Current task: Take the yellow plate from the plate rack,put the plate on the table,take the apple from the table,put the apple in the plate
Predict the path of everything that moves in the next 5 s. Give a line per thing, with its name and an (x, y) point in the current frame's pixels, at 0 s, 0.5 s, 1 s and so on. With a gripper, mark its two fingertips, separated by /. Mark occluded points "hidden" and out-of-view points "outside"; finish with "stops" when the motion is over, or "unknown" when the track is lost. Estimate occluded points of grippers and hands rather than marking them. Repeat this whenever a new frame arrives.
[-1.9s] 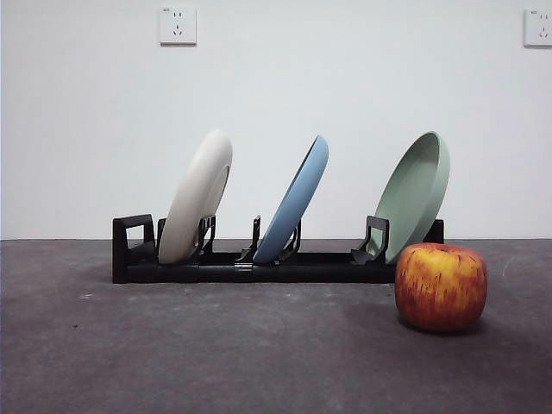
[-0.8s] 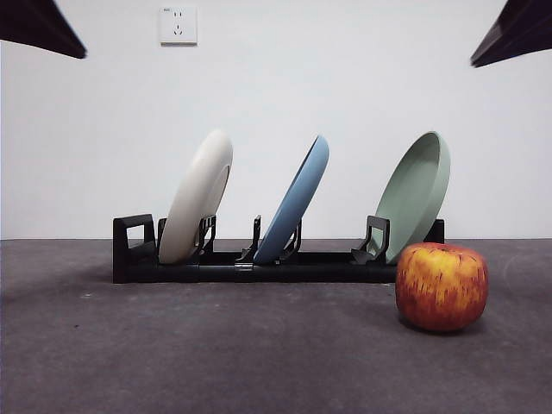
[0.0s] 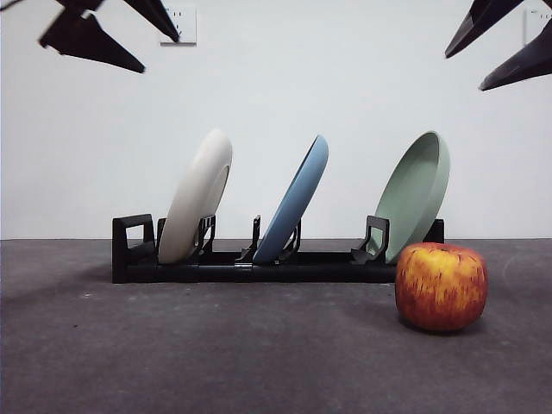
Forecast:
pale cream plate: (196, 197) (196, 197) (196, 197) (196, 194) (196, 83) (195, 8) (206, 209) (216, 305) (216, 317) stops
red and yellow apple: (442, 287) (442, 287) (442, 287) (442, 287) (442, 287) (442, 287) (442, 287) (442, 287) (442, 287) (441, 286) (433, 275)
left gripper: (144, 71)/(178, 41) (181, 121)/(214, 97) (196, 146)/(229, 126) (210, 140)/(227, 137) outside outside (267, 226)/(275, 238) (272, 313)/(279, 328) (267, 158)/(317, 171) outside outside
right gripper: (446, 57)/(480, 89) (447, 58)/(480, 89) (447, 58)/(480, 89) (448, 60)/(482, 91) (448, 60)/(482, 91) (448, 60)/(482, 91) (448, 60)/(482, 91) (450, 62)/(484, 94) (418, 111)/(482, 144) (400, 259)/(480, 259) (399, 311)/(471, 299)

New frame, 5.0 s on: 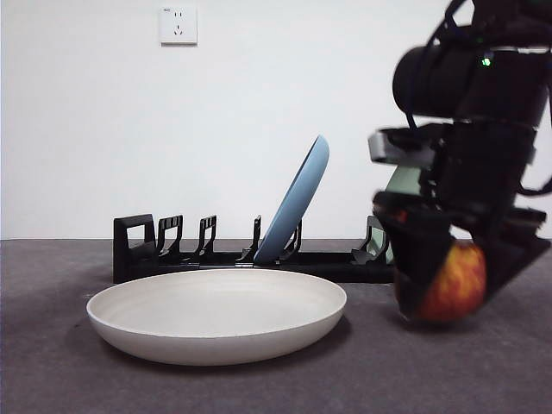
red and yellow apple: (441, 281) (255, 127) (236, 242) (231, 285) stops
left gripper: outside outside outside outside outside outside outside (86, 38)/(92, 30) (46, 78)/(51, 69) (22, 101)/(28, 91) outside
right gripper: (407, 317)/(480, 304) (208, 151)/(272, 169) (195, 280)/(264, 277) (184, 319)/(266, 307) (189, 183)/(271, 193) (271, 10)/(336, 39) (417, 0)/(464, 5) (499, 6)/(503, 14) (520, 77)/(524, 86) (531, 117)/(536, 127) (530, 117)/(534, 126)

